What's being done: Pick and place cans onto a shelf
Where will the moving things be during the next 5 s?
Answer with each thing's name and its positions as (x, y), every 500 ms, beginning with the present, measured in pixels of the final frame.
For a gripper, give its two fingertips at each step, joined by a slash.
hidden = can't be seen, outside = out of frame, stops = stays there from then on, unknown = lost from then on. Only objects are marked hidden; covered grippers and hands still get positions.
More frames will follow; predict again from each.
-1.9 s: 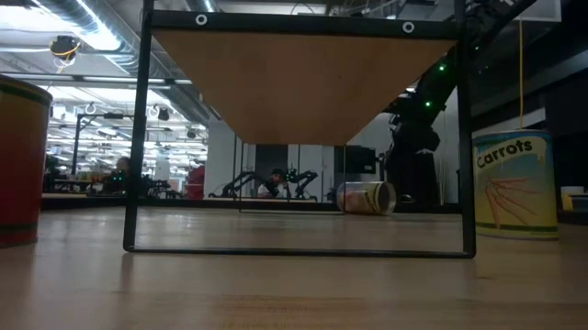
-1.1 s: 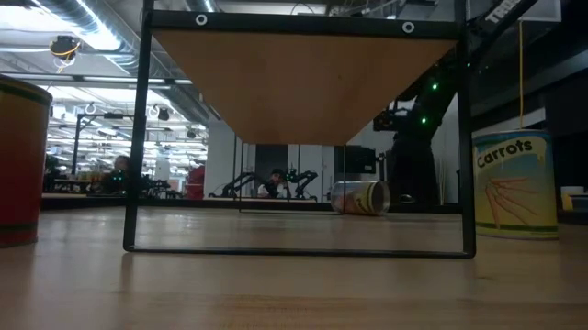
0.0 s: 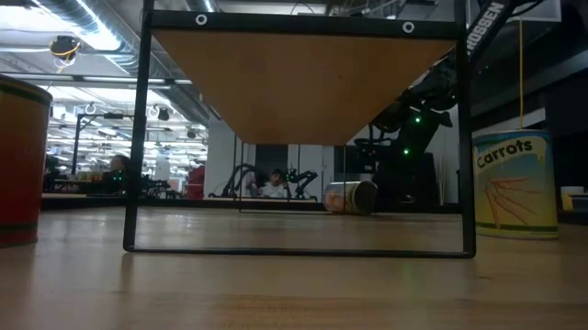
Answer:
small can with orange fruit label: (350, 198) (348, 198) (346, 197) (345, 195) (371, 165) (416, 115) (461, 65) (456, 7) (394, 3) (383, 3) (380, 4)
robot's left gripper: outside outside outside outside outside outside outside (181, 1)/outside outside stops
robot's right gripper: (375, 214)/(376, 210) (370, 212)/(373, 209) (369, 210)/(371, 209) (368, 208)/(368, 208) (386, 192)/(386, 192) (454, 159)/(454, 159) (504, 71)/(504, 71) outside outside outside outside

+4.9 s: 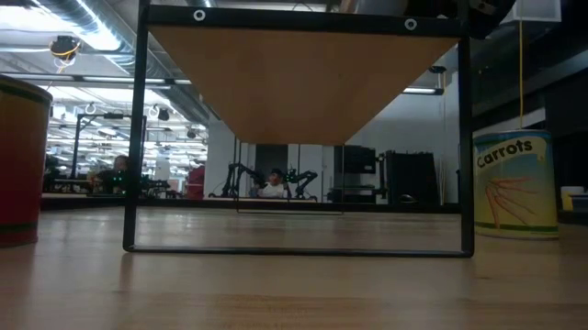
small can with orange fruit label: (380, 4) (379, 4) (378, 4) (372, 4) (369, 4) (368, 4) (368, 4) (367, 4) (351, 6) (335, 9) (332, 10)
robot's right gripper: outside outside outside outside outside outside outside (432, 23)/(426, 34) (387, 48)/(385, 55) (362, 74)/(363, 78) (388, 36)/(384, 46)

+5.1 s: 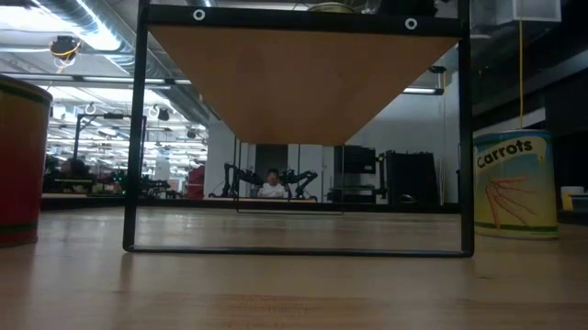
red and orange can: (18, 161) (18, 161) (18, 161) (18, 161) (18, 161) (18, 161) (18, 161) (18, 161) (19, 161) (14, 161) (20, 97)
robot's left gripper: outside outside outside outside outside (135, 1)/outside (48, 60)/(21, 42) (24, 103)/outside (20, 115)/outside (10, 112)/(9, 111) (18, 59)/(18, 59)
robot's right gripper: (382, 24)/(378, 35) (347, 43)/(346, 50) (337, 55)/(339, 60) (403, 27)/(402, 33) (462, 53)/(461, 57) (468, 70)/(466, 74) stops

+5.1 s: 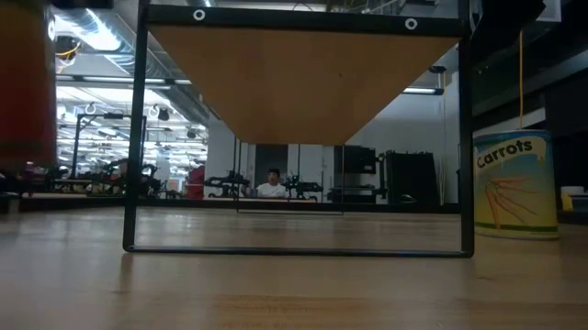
red and orange can: (22, 81) hidden hidden (260, 2) (255, 3) (249, 3) (246, 4) (246, 4) (261, 4) stops
robot's left gripper: (22, 33)/(22, 33) outside outside outside (248, 2)/outside outside outside (186, 49)/(186, 49) (227, 49)/(227, 48) (224, 46)/(224, 46) (219, 41)/(219, 41)
robot's right gripper: (465, 68)/(463, 72) (465, 68)/(463, 72) (465, 68)/(463, 72) (466, 68)/(464, 71) (467, 68)/(465, 71) (467, 68)/(465, 71) (467, 68)/(465, 71) (467, 68)/(465, 71) (467, 68)/(465, 71) (469, 66)/(464, 74) (474, 83)/(472, 92)

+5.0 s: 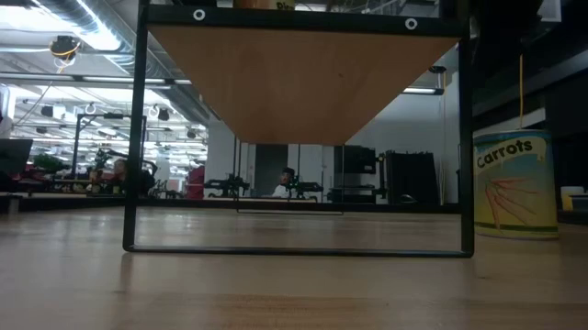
carrots can: (514, 185) (514, 185) (514, 185) (514, 185) (512, 184) (500, 182) (486, 179) (483, 92) (471, 12) (396, 1) (362, 3)
robot's left gripper: (219, 41)/(219, 41) (219, 41)/(219, 41) (219, 41)/(219, 41) (219, 41)/(219, 41) (219, 41)/(219, 41) (219, 41)/(219, 41) (219, 41)/(219, 40) outside outside outside outside
robot's right gripper: (474, 83)/(472, 92) (483, 130)/(476, 135) (488, 144)/(478, 148) (487, 147)/(479, 151) (489, 155)/(480, 158) (487, 157)/(486, 157) (475, 144)/(475, 144) (471, 87)/(471, 87) outside outside (368, 16)/(368, 17)

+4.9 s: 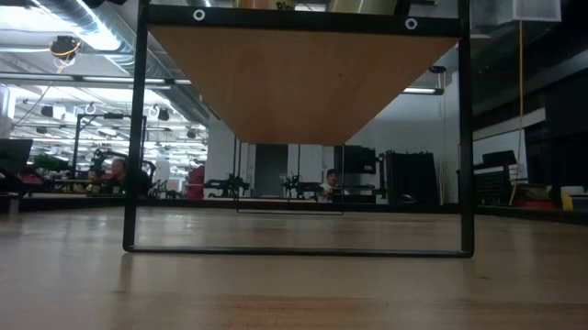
carrots can: (363, 3) (360, 4) (364, 5) (364, 5) (366, 5) (358, 5) (350, 5) (342, 5) stops
robot's left gripper: outside outside outside outside outside (161, 4)/(161, 3) (219, 18)/(219, 18) (231, 22)/(231, 22) (240, 6)/(240, 6) outside outside
robot's right gripper: (371, 8)/(371, 9) (364, 19)/(364, 23) (362, 16)/(362, 25) outside (438, 44)/(436, 48) (419, 68)/(417, 73) (388, 44)/(386, 50) (366, 43)/(366, 49) (358, 36)/(358, 42) outside outside

